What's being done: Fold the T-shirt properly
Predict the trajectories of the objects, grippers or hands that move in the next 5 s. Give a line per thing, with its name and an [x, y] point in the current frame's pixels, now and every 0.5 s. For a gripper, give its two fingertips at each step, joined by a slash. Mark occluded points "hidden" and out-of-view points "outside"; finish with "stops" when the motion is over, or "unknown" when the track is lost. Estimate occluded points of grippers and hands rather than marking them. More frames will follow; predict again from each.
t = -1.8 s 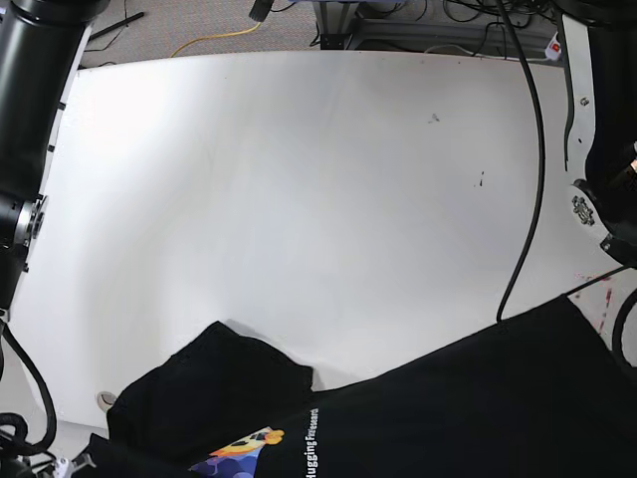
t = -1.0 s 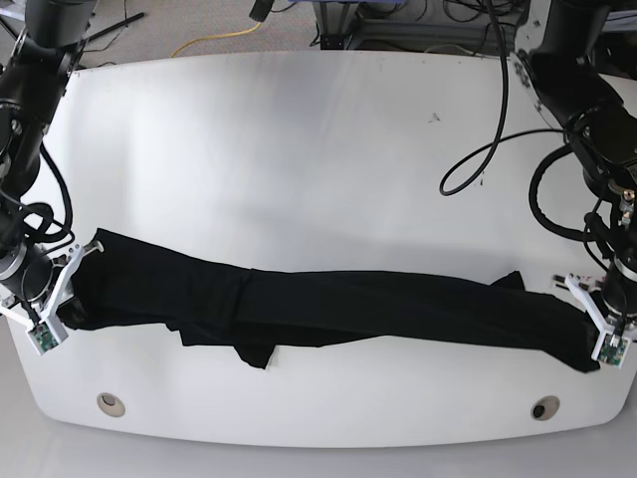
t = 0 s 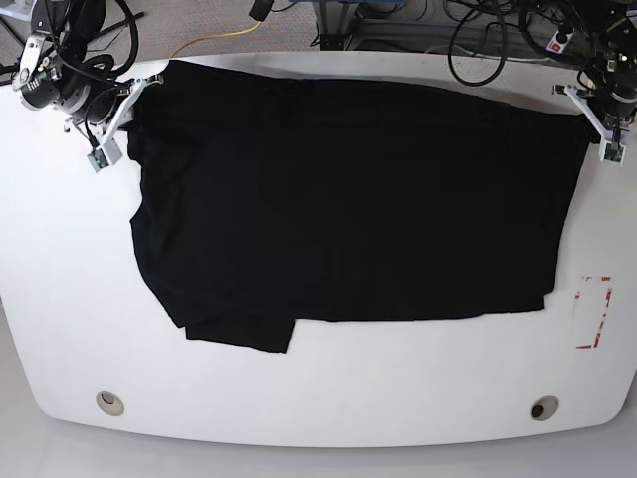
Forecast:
black T-shirt with sun print: [348, 199] [353, 173] [351, 176] [353, 185] [355, 193] [357, 201] [360, 210] stops
robot's left gripper: [602, 135]/[601, 135] [593, 96]/[592, 96] [594, 120]/[593, 120] [601, 144]/[600, 144] [604, 147]/[603, 147] [595, 192]/[594, 192] [594, 196]/[593, 196] [598, 212]/[578, 206] stops
robot's right gripper: [147, 128]/[147, 128] [149, 96]/[148, 96] [147, 97]/[146, 97] [155, 118]/[154, 118] [156, 138]/[155, 138] [154, 147]/[154, 147] [163, 187]/[162, 187] [175, 199]/[143, 194] [175, 153]/[150, 153] [203, 160]/[177, 164] [197, 174]/[169, 177]

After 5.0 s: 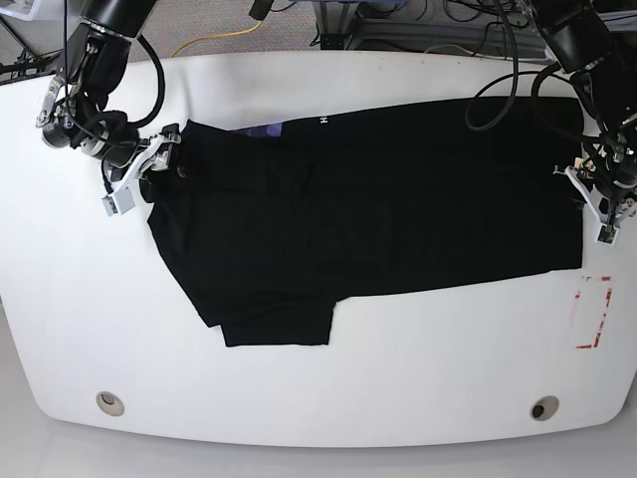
black T-shirt with sun print: [360, 212] [360, 212] [361, 212] [362, 212] [362, 212] [362, 212] [362, 212] [362, 212] [362, 212] [363, 210] [351, 195]
robot's left gripper: [599, 216]/[579, 211] [599, 216]/[579, 211] [599, 216]/[579, 210] [597, 208]/[577, 202] [597, 206]/[577, 200] [595, 202]/[575, 196] [573, 195]/[552, 189] [590, 156]/[569, 150] [595, 151]/[574, 148] [586, 137]/[568, 134] [601, 138]/[595, 136]
robot's right gripper: [197, 174]/[169, 177] [220, 169]/[194, 172] [206, 177]/[206, 177] [206, 250]/[205, 250] [238, 267]/[237, 267] [239, 293]/[226, 296] [167, 237]/[137, 242] [158, 174]/[134, 177] [172, 170]/[156, 172] [168, 167]/[165, 167] [149, 120]/[145, 121]

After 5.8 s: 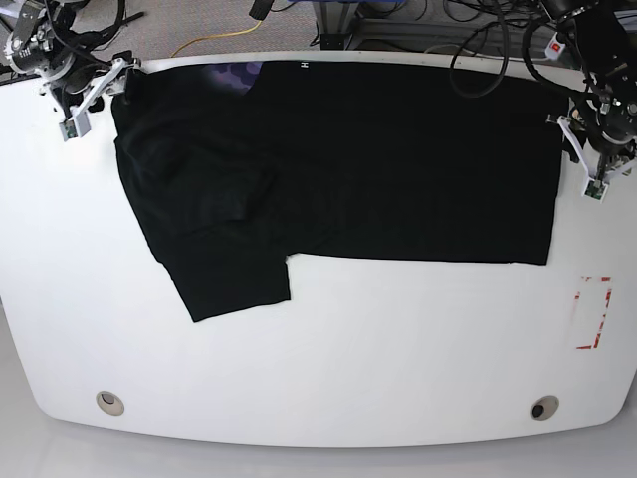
black T-shirt with sun print: [330, 171] [330, 171] [330, 171] [330, 171] [330, 171] [330, 171] [330, 171] [330, 171] [340, 185] [341, 178] [337, 158]
robot's left gripper: [597, 172]/[577, 164] [606, 198]/[585, 191] [572, 194]/[551, 186] [567, 183]/[545, 175] [584, 224]/[557, 217] [594, 264]/[553, 265] [562, 253]/[524, 256] [539, 259]/[519, 258] [534, 267]/[533, 266] [539, 267]/[537, 267] [547, 226]/[546, 226]
robot's right gripper: [135, 101]/[106, 107] [134, 176]/[96, 183] [154, 248]/[119, 252] [172, 263]/[141, 263] [187, 265]/[181, 265] [188, 265]/[187, 265] [188, 265]/[187, 265] [185, 267]/[184, 267] [180, 283]/[179, 284] [145, 276]/[144, 276] [129, 220]/[128, 220]

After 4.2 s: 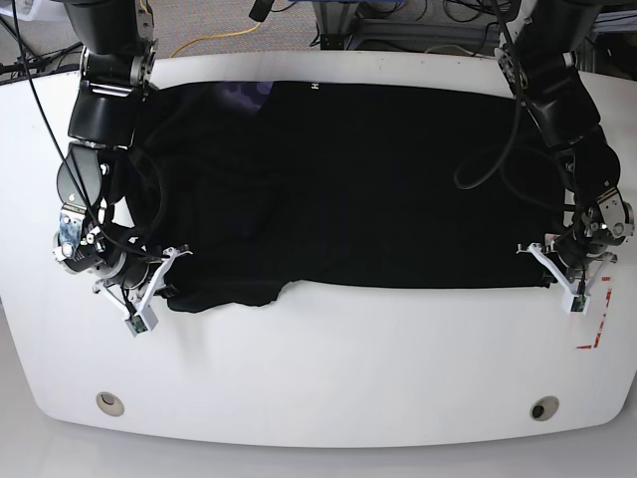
black T-shirt with sun print: [343, 190] [340, 170] [336, 151] [335, 139] [338, 138] [340, 137] [342, 139] [341, 140] [338, 144] [323, 154] [301, 157]
robot's left gripper: [549, 283]/[548, 283] [547, 250]/[546, 250] [545, 209]/[544, 208] [545, 183]/[543, 182] [566, 194]/[532, 178] [580, 217]/[545, 209] [572, 178]/[541, 178] [566, 173]/[542, 174] [555, 168]/[551, 168] [482, 187]/[478, 186] [401, 203]/[398, 200]
robot's right gripper: [174, 291]/[173, 292] [136, 258]/[135, 258] [135, 180]/[134, 180] [154, 124]/[146, 127] [144, 124]/[107, 134] [194, 156]/[171, 164] [208, 138]/[192, 141] [207, 142]/[192, 145] [206, 145]/[190, 148] [213, 157]/[198, 161] [213, 160]/[197, 164]

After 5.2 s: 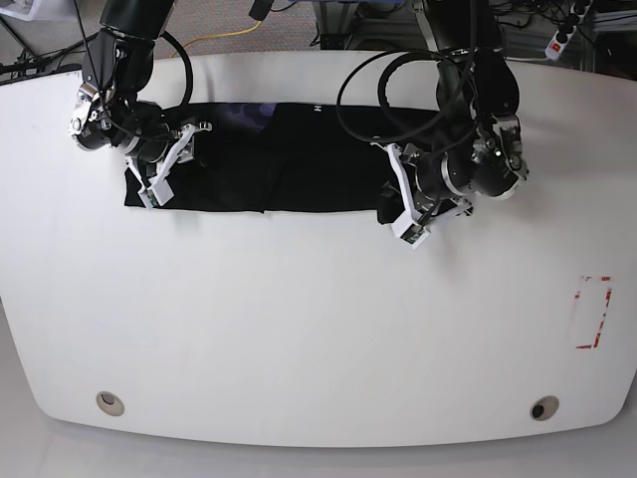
black T-shirt with sun print: [296, 157] [288, 157] [288, 157] [286, 158] [283, 158] [282, 158] [266, 169] [254, 182] [262, 185] [275, 183] [287, 184]
robot's left gripper: [384, 197]/[381, 195] [350, 192]/[342, 184] [338, 223]/[313, 196] [424, 198]/[408, 184] [415, 169]/[410, 165] [410, 167]/[405, 163] [406, 171]/[401, 167] [349, 188]/[344, 184] [331, 177]/[327, 173] [329, 176]/[324, 172] [339, 185]/[329, 176]
robot's right gripper: [214, 160]/[198, 164] [214, 160]/[198, 164] [214, 161]/[198, 165] [194, 179]/[160, 189] [133, 182]/[98, 178] [165, 172]/[137, 164] [160, 170]/[157, 170] [158, 196]/[153, 197] [221, 195]/[217, 196] [277, 198]/[274, 200] [312, 193]/[276, 207]

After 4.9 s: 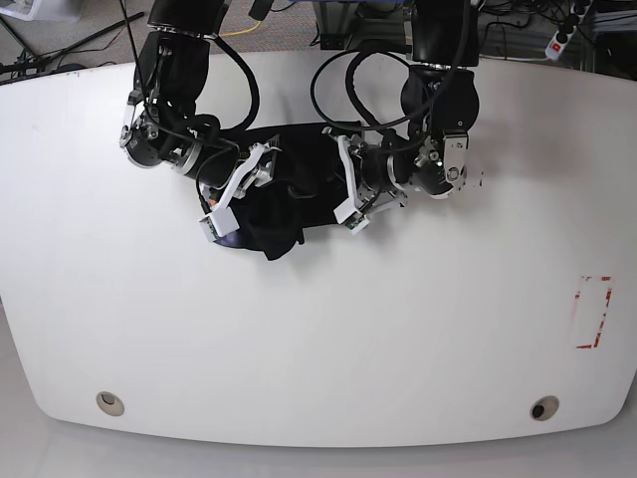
black T-shirt with sun print: [285, 183] [298, 185] [312, 188] [314, 193] [313, 198] [313, 199] [313, 199] [313, 199] [319, 199] [333, 199] [373, 206]
robot's left gripper: [331, 179]/[326, 174] [374, 224]/[348, 205] [585, 222]/[557, 213] [624, 203]/[597, 194] [599, 198]/[572, 187] [532, 216]/[505, 198] [388, 218]/[365, 191] [334, 202]/[315, 173] [366, 187]/[349, 161] [412, 225]/[394, 200] [420, 274]/[401, 250]
robot's right gripper: [306, 196]/[282, 206] [308, 184]/[269, 201] [310, 171]/[272, 187] [376, 173]/[341, 192] [400, 235]/[372, 248] [398, 246]/[368, 262] [282, 248]/[252, 258] [245, 239]/[236, 241] [243, 238]/[234, 241] [252, 208]/[244, 213] [325, 164]/[317, 171]

